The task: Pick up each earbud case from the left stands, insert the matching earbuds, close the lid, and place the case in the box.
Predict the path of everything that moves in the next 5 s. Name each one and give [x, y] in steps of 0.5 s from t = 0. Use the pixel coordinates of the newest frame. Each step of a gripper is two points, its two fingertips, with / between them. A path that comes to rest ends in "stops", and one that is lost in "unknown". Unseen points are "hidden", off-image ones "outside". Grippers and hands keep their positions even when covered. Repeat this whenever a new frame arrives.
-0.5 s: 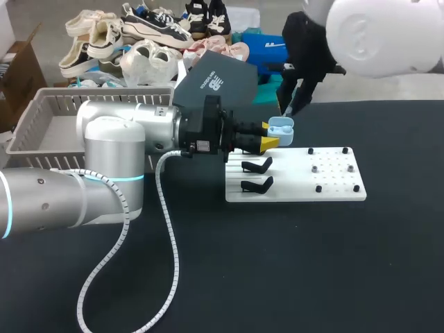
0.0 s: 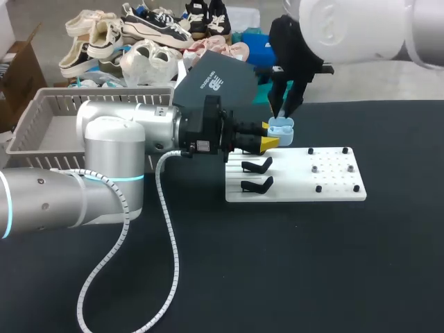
light blue earbud: [281, 115] [280, 119] [278, 123] [277, 125] [275, 126] [275, 128] [275, 129] [275, 129] [275, 129] hidden hidden
robot's right gripper: [278, 115]/[285, 115] [276, 120]/[282, 119] [275, 122]/[281, 121] [274, 124]/[280, 123] [272, 124]/[279, 123] [272, 125]/[279, 125] [263, 121]/[284, 119] [279, 101]/[322, 104] [286, 112]/[328, 114] [290, 118]/[333, 119] [293, 116]/[336, 119]

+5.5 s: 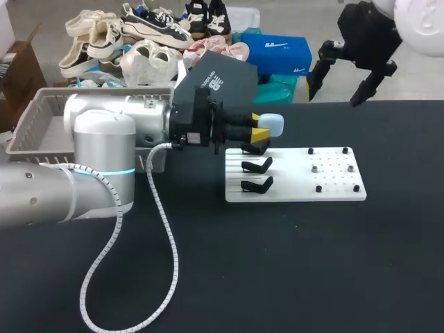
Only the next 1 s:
light blue earbud case: [271, 125] [234, 126] [185, 130]
robot's left gripper: [268, 124]/[268, 132] [229, 126]/[231, 133] [181, 131]/[186, 137]
robot's right gripper: [313, 99]/[353, 105] [322, 108]/[360, 114] [322, 108]/[360, 114]

